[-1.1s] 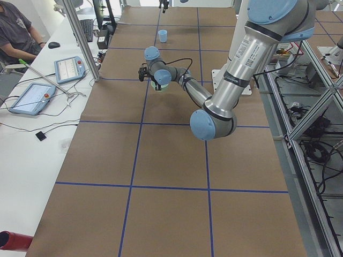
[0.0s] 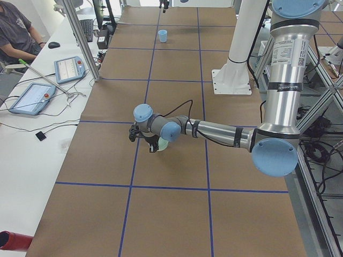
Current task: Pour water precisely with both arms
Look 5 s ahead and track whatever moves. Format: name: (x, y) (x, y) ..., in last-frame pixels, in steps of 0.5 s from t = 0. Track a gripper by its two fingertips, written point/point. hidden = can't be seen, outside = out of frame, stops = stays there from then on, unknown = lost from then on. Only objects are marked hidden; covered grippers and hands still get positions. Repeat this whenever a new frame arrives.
light green bowl: (159, 143) (159, 150) (159, 153) stops
robot's left gripper: (157, 150)/(157, 149) (157, 156)/(158, 154) (155, 156)/(157, 149) (143, 160)/(147, 145) (137, 177)/(142, 159) (136, 186)/(138, 167) (134, 171)/(135, 152) (134, 172)/(136, 153) (146, 181)/(146, 162) (150, 182)/(151, 163) (151, 184)/(153, 165)
robot's right gripper: (165, 14)/(162, 10) (165, 14)/(162, 10) (165, 14)/(162, 9) (164, 13)/(162, 9) (164, 12)/(163, 8) (165, 10)/(164, 6) (165, 9)/(164, 5) (165, 9)/(165, 5) (168, 9)/(167, 5) stops

